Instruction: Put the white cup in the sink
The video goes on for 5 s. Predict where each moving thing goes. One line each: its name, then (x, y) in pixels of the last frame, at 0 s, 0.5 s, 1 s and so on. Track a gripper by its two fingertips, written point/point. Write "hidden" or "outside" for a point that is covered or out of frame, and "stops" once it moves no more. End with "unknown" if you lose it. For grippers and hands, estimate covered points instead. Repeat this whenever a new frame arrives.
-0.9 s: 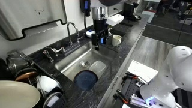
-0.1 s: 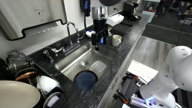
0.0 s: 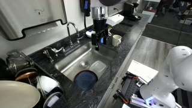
gripper: (104, 44)/(97, 50) (104, 44)/(97, 50) (104, 44)/(97, 50) (104, 43)/(97, 48) (108, 40)/(99, 42) (116, 39)/(107, 41) (118, 39)/(110, 41) (119, 38)/(110, 39) (120, 40)/(112, 41) (124, 40)/(116, 42) (124, 41)/(117, 42)

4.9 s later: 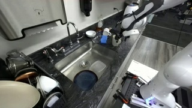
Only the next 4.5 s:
white mug: (116, 40) (116, 40) (116, 41) (113, 41) (110, 41) (106, 42) (101, 44) (99, 49) (98, 53) (98, 53)
gripper: (124, 41)/(117, 42) (123, 42)/(116, 43) (120, 43)/(117, 44) (119, 43)/(118, 44) (116, 44)/(115, 44) (110, 44)/(109, 45) (106, 46)/(105, 46) (104, 51)/(103, 52) (102, 54)/(101, 55) (103, 53)/(100, 55)

